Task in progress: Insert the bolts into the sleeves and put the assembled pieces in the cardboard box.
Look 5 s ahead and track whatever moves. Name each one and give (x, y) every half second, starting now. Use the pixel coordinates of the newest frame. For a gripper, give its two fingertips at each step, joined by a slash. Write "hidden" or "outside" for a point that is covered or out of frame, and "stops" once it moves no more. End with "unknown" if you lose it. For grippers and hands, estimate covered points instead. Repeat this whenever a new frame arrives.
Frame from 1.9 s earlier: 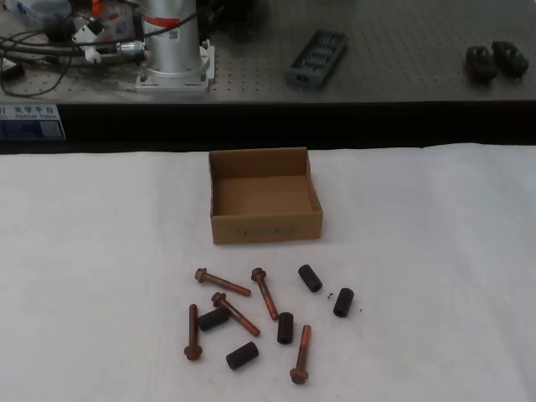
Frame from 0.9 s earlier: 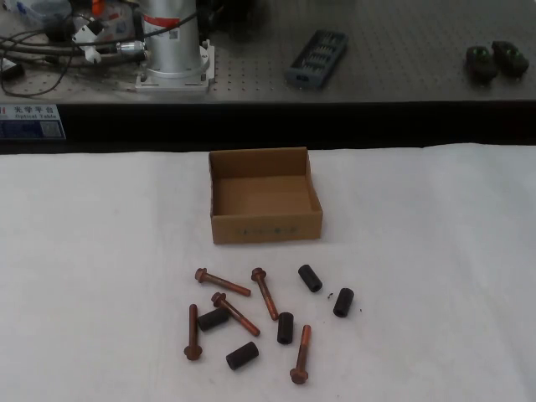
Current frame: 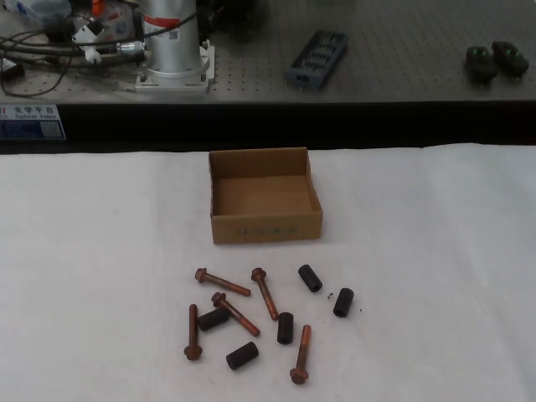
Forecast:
robot's left gripper: outside outside/(2, 363) outside outside (10, 307)/(18, 340) (12, 225)/(21, 260) stops
robot's right gripper: outside outside (467, 263)/(470, 262) (353, 193)/(356, 189) (332, 245)/(332, 239) (327, 299)/(326, 294) (287, 350)/(282, 338) (304, 356)/(288, 323) (313, 365)/(299, 338) (313, 370)/(300, 346) (312, 381)/(299, 358)

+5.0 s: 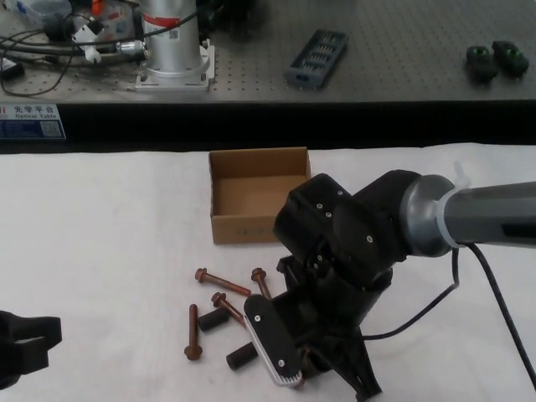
copper bolt: (302, 358) (305, 358) (308, 358) (298, 300) (389, 276) (503, 254) (532, 252) (534, 253) (534, 253) (534, 241) (533, 211)
robot's left gripper: (13, 225)/(23, 260) (13, 225)/(23, 260) (14, 225)/(23, 260) (72, 203)/(75, 239) (219, 176)/(206, 205) (275, 228)/(256, 248) (281, 266)/(259, 280) (295, 274)/(273, 287) (294, 291)/(273, 304) (285, 298)/(274, 308) (306, 255)/(297, 267)
robot's right gripper: (312, 381)/(299, 358) (321, 396)/(313, 380) (312, 377)/(315, 371) (288, 294)/(293, 291) (367, 278)/(373, 276) (503, 251)/(510, 249) outside outside outside outside outside

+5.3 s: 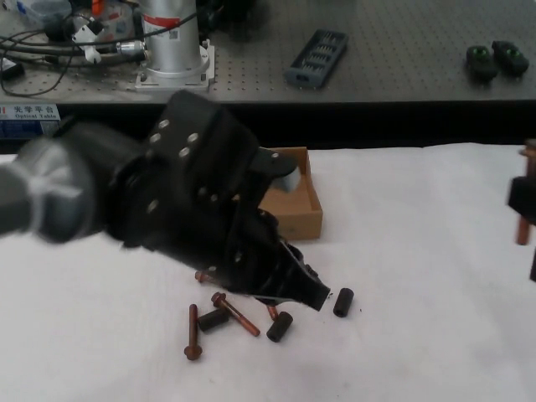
copper bolt: (529, 191) (432, 192) (399, 192) (395, 207) (387, 219) (378, 219) (362, 226) (339, 225) (304, 214) (237, 175) (236, 148)
black sleeve: hidden (310, 306) (339, 296) (352, 288) (351, 289) (351, 290) (350, 290) (336, 252) (306, 206) (238, 166) (238, 137)
robot's left gripper: (338, 206)/(332, 222) (321, 201)/(319, 221) (362, 227)/(361, 248) (360, 203)/(360, 224) (360, 203)/(360, 224) (359, 204)/(360, 226) (358, 205)/(358, 226) (331, 147)/(335, 169) (291, 102)/(298, 125) (220, 62)/(224, 85) (264, 45)/(264, 65)
robot's right gripper: outside (423, 190)/(426, 186) (383, 208)/(384, 205) (395, 217)/(395, 215) (388, 220)/(388, 218) (378, 216)/(379, 214) (354, 227)/(354, 225) (349, 245)/(351, 226) (351, 250)/(357, 224) (390, 221)/(391, 219) (418, 299)/(420, 297)

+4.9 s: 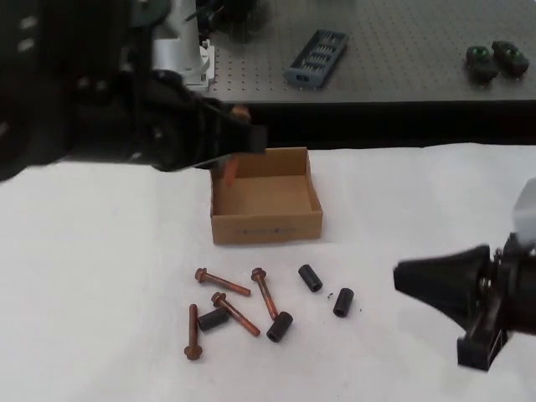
copper bolt: (235, 145) (240, 160) (246, 174) (247, 188) (236, 195) stops
black sleeve: (237, 134) (242, 150) (247, 165) (248, 180) (238, 188) stops
robot's left gripper: (249, 34)/(250, 56) (283, 53)/(282, 68) (267, 72)/(267, 85) (268, 130)/(267, 142) (252, 130)/(252, 141) (262, 110)/(261, 130) (236, 16)/(234, 37) (199, 99)/(195, 114) (164, 155)/(163, 172) (109, 207)/(108, 227) (66, 282)/(66, 304)
robot's right gripper: (405, 281)/(407, 279) (474, 335)/(477, 332) (494, 307)/(496, 304) (494, 308)/(496, 305) (494, 308)/(496, 305) (493, 301)/(495, 298) (480, 252)/(483, 250) (422, 231)/(425, 229) (367, 210)/(375, 202) (266, 224)/(273, 216) (240, 236)/(247, 226)

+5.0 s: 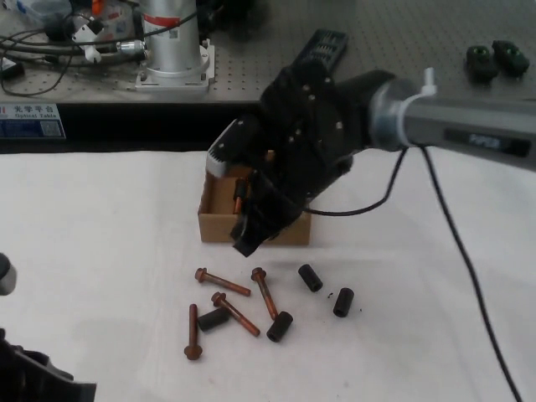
copper bolt: (221, 282) (221, 282) (223, 280) (227, 276) (234, 269) (286, 246) (423, 268) (534, 285) hidden hidden hidden
robot's left gripper: (66, 282)/(66, 304) (56, 282)/(56, 304) (54, 299)/(53, 321) (54, 299)/(52, 321) (67, 303)/(61, 324) (134, 234)/(124, 251) (232, 228)/(219, 239) (258, 230)/(238, 243) (257, 255)/(238, 266) (260, 267)/(240, 277) (275, 179)/(266, 192)
robot's right gripper: (240, 236)/(247, 226) (199, 285)/(206, 270) (217, 279)/(223, 267) (219, 286)/(225, 274) (221, 261)/(223, 257) (274, 234)/(278, 230) (455, 269)/(459, 265) outside outside outside outside

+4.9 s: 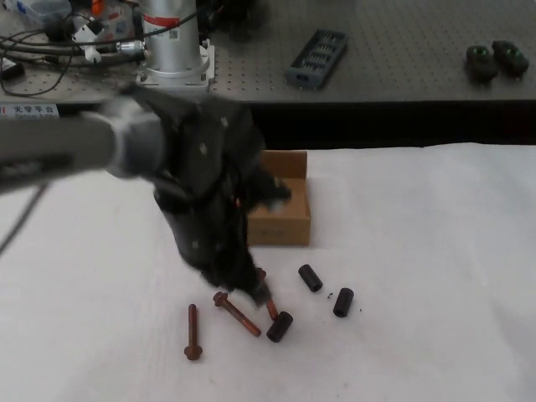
copper bolt: hidden (495, 173) (454, 144) (361, 216) (315, 234) (302, 216) (288, 198) (282, 205) (275, 212) (274, 219) (264, 238)
black sleeve: hidden hidden (278, 229) (281, 281) (281, 297) (281, 287) (281, 277) (280, 274) (280, 271) (278, 262) (264, 238)
robot's left gripper: (265, 209)/(254, 219) (301, 96)/(295, 115) (289, 124)/(291, 148) (282, 225)/(285, 245) (282, 221)/(285, 241) (274, 199)/(279, 219) (272, 191)/(277, 212) (271, 190)/(276, 210) (270, 191)/(276, 211) (262, 174)/(269, 195) (244, 147)/(254, 168)
robot's right gripper: outside (506, 131)/(509, 130) (414, 152)/(414, 148) (350, 213)/(348, 208) (298, 243)/(298, 237) (281, 224)/(281, 218) (282, 198)/(282, 192) (259, 205)/(260, 199) (261, 220)/(262, 214) (262, 219)/(263, 213) (261, 234)/(269, 202)

